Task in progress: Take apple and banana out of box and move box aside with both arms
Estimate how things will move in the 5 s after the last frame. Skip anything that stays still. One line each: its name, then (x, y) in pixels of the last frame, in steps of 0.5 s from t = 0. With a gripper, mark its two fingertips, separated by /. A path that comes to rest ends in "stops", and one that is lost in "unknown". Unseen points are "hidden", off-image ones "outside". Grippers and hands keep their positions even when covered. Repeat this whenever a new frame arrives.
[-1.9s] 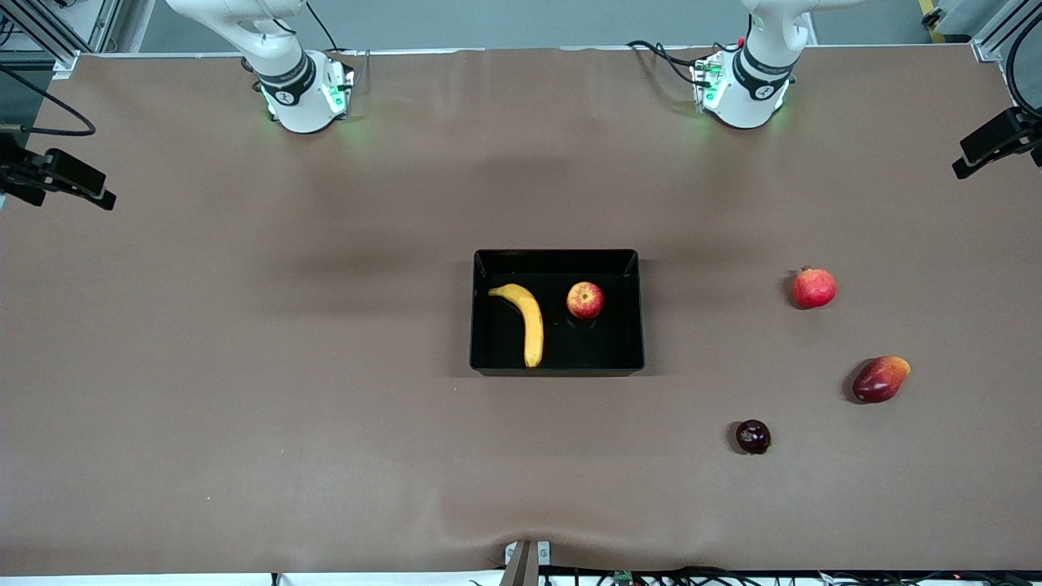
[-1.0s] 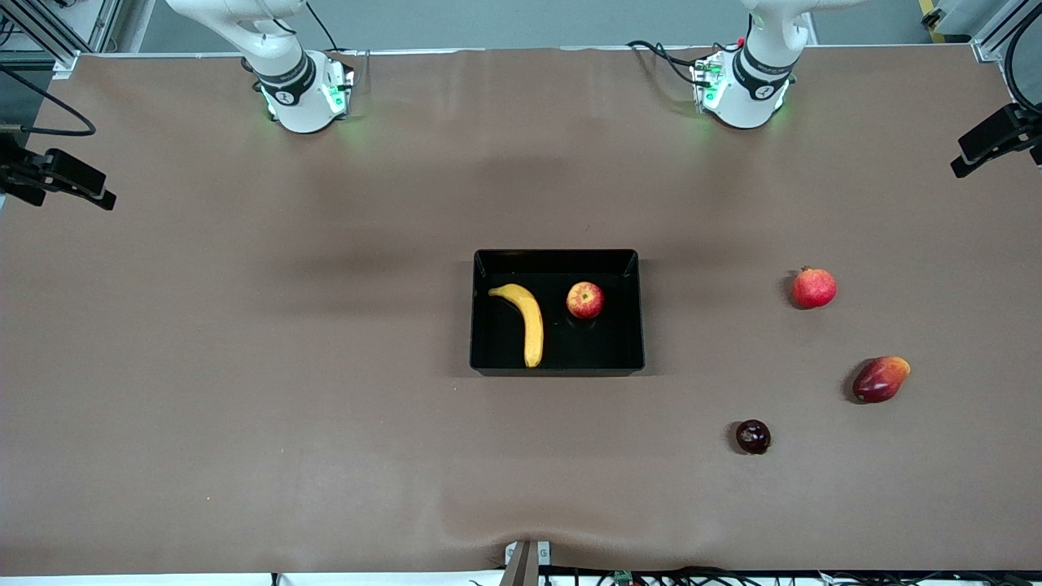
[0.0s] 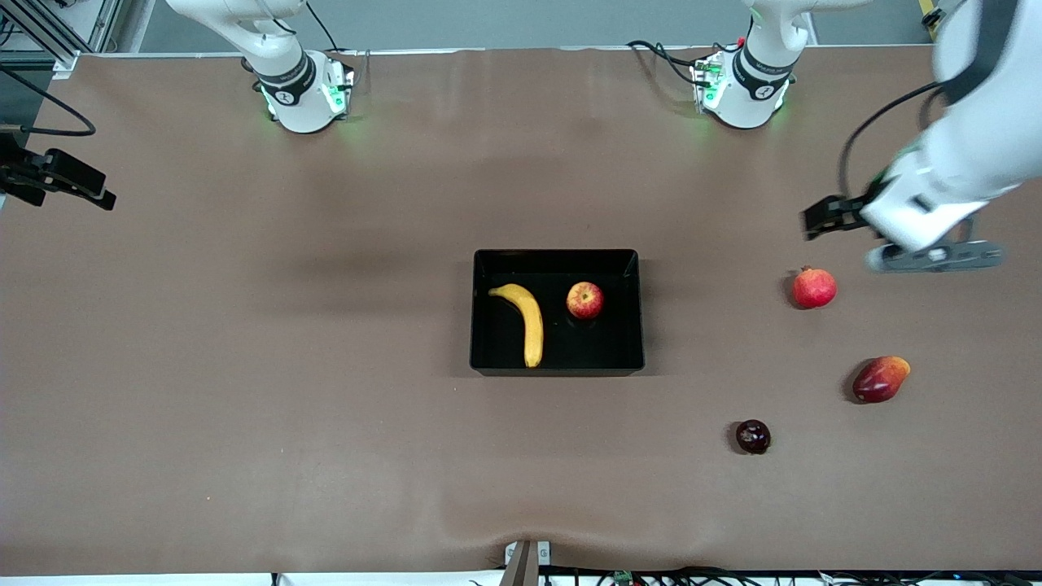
red-yellow apple: (584, 300) (584, 300) (584, 300) hidden hidden hidden (584, 303) (642, 310) (746, 323) (792, 352) (784, 367)
robot's left gripper: (810, 235)/(874, 233) (687, 285)/(739, 276) (604, 301)/(647, 280) (574, 303)/(611, 278) (572, 311)/(607, 286) (567, 316)/(601, 292) (569, 314)/(597, 294) (599, 316)/(634, 297) (728, 332)/(770, 319) (782, 360)/(821, 350) (770, 377)/(805, 367)

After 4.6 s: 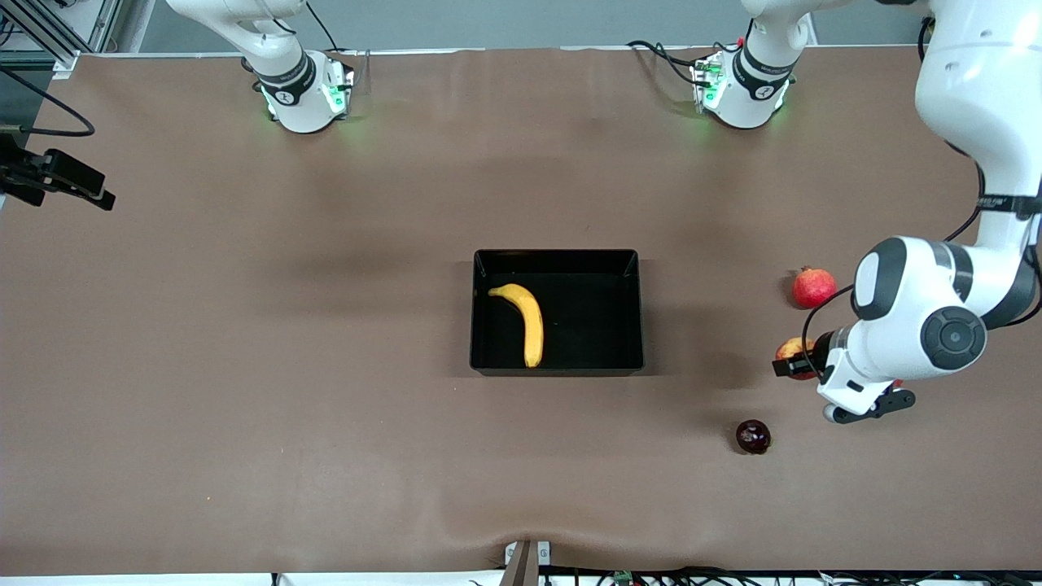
red-yellow apple: (796, 358) (782, 369) (759, 363) stops
robot's left gripper: (781, 366)/(819, 355) (766, 377)/(800, 368) (744, 371)/(777, 360) (734, 366)/(772, 353) (722, 325)/(770, 313) (616, 287)/(666, 278) (546, 312)/(592, 313) (519, 326)/(563, 327) (500, 330)/(543, 330) (504, 330)/(527, 330) (513, 328)/(532, 327)
robot's right gripper: (45, 200)/(110, 204) (45, 200)/(110, 204) (45, 200)/(110, 204) (45, 200)/(110, 204) (45, 200)/(110, 204) (53, 205)/(118, 209) (58, 212)/(122, 215) (89, 229)/(152, 229) (99, 234)/(162, 233) stops

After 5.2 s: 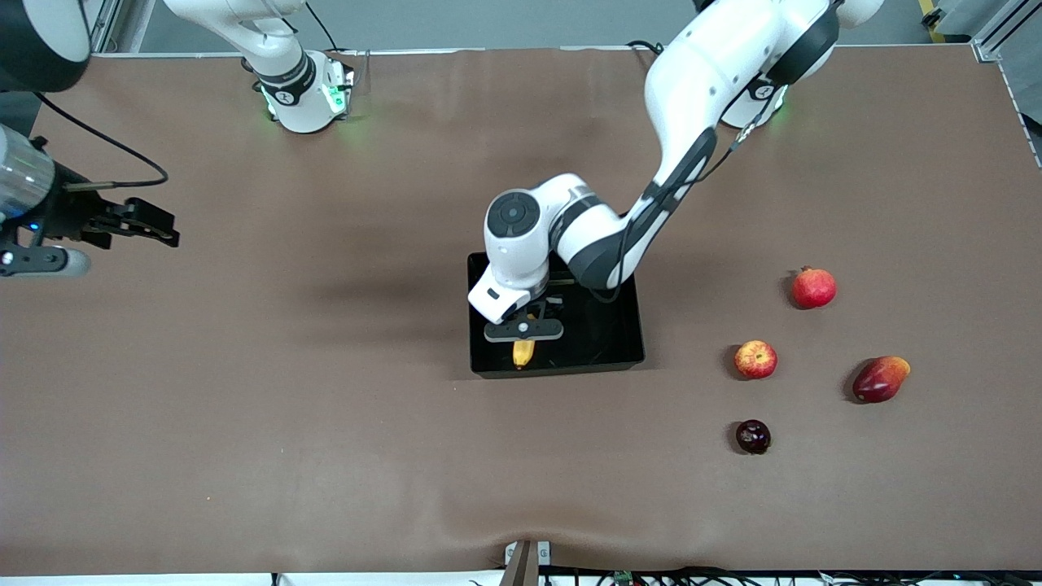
yellow banana: (519, 321) (592, 332) (704, 346) (786, 354) (816, 364) (808, 371) (801, 378) stops
black rectangular box: (555, 311) (555, 311) (555, 311) (555, 311) (553, 311) (549, 312) (541, 314) (504, 330) (405, 345) (292, 341) (211, 329)
robot's left gripper: (518, 325)/(537, 325) (574, 342)/(597, 340) (707, 361)/(730, 363) (785, 366)/(807, 371) (817, 380)/(837, 388) (798, 389)/(816, 397) (808, 388)/(852, 406) (867, 343)/(928, 355) (898, 266)/(968, 265) (908, 263)/(980, 255) (915, 248)/(990, 240)
robot's right gripper: (113, 243)/(175, 241) (203, 294)/(262, 284) (325, 326)/(374, 314) (411, 323)/(457, 317) (448, 320)/(490, 310) (456, 320)/(485, 316) (464, 329)/(465, 329) (418, 336)/(419, 336) (322, 342)/(323, 342) (213, 343)/(214, 343) (137, 333)/(138, 333)

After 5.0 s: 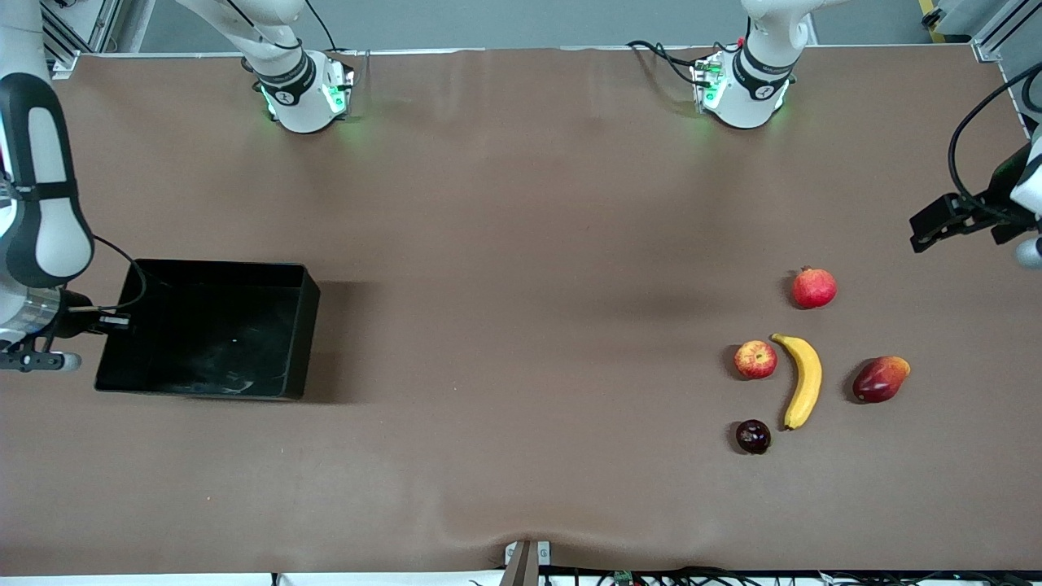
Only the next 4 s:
robot's left gripper: (916, 247)/(991, 239) (898, 214)/(974, 207) (886, 200)/(961, 193) (885, 201)/(959, 194) (889, 200)/(964, 193) (902, 199)/(978, 190) (902, 199)/(977, 190) (897, 202)/(972, 194) (879, 198)/(950, 193)
robot's right gripper: (135, 333)/(137, 333) (134, 338)/(135, 338) (121, 341)/(144, 340) (95, 355)/(140, 348) (106, 327)/(158, 322) (98, 256)/(154, 255) (101, 205)/(160, 207) (79, 196)/(142, 199) (70, 198)/(135, 199)

